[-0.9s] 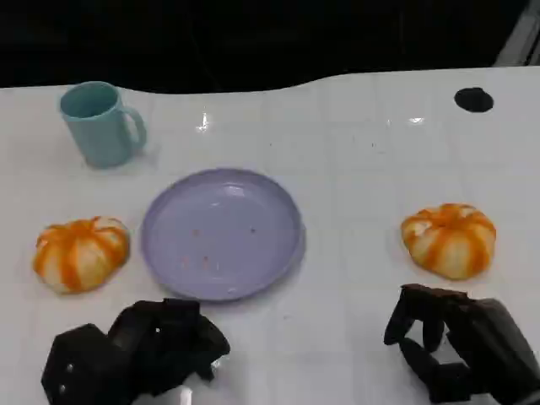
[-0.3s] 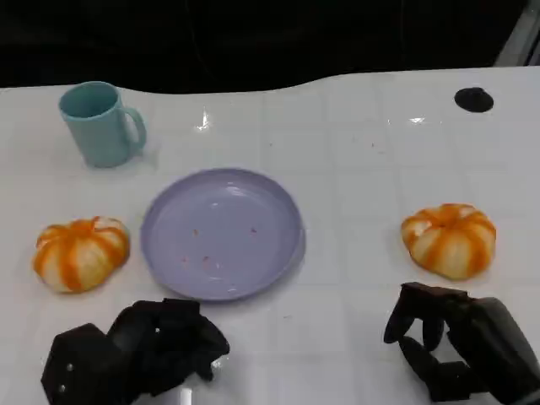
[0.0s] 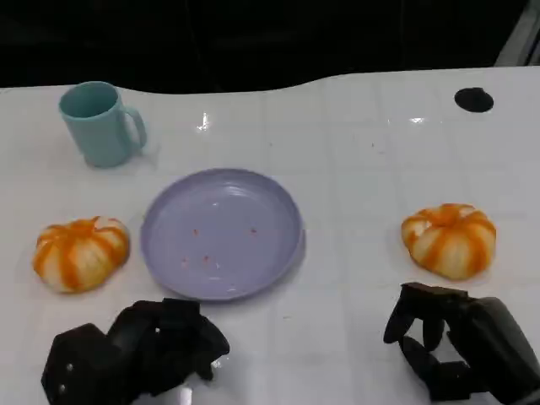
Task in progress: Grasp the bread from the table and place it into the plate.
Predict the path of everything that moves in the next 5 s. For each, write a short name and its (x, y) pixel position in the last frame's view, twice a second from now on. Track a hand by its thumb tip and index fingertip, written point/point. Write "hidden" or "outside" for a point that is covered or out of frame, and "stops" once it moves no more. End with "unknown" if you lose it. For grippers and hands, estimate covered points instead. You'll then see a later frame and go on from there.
orange striped bread: (448, 240) (448, 240) (448, 240) (448, 240) (448, 240) (448, 240) (449, 240) (453, 230) (444, 220) (388, 214) (332, 207)
hand on the right: (401, 338)/(386, 341) (401, 318)/(379, 305) (413, 296)/(396, 217) (433, 290)/(411, 202) (450, 281)/(424, 188) (441, 280)/(412, 195) (439, 278)/(413, 214) (433, 264)/(417, 221) (417, 249)/(409, 223) (365, 245)/(356, 219) (313, 242)/(303, 215)

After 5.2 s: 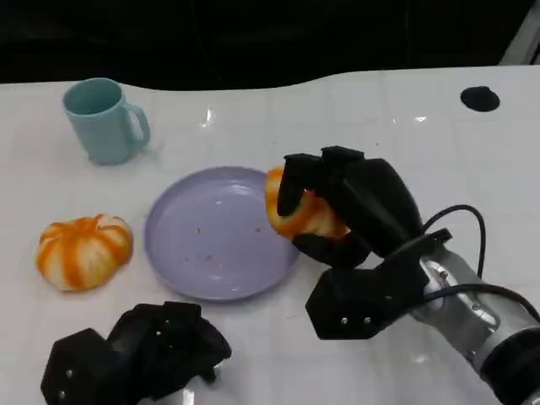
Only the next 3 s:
orange striped bread: (310, 205) (267, 213) (243, 223) (231, 235) (219, 247) stops
hand on the right: (293, 240)/(282, 213) (252, 248)/(239, 221) (246, 255)/(227, 222) (261, 262)/(236, 219) (277, 269)/(245, 216) (327, 302)/(306, 279) (369, 332)/(358, 326)

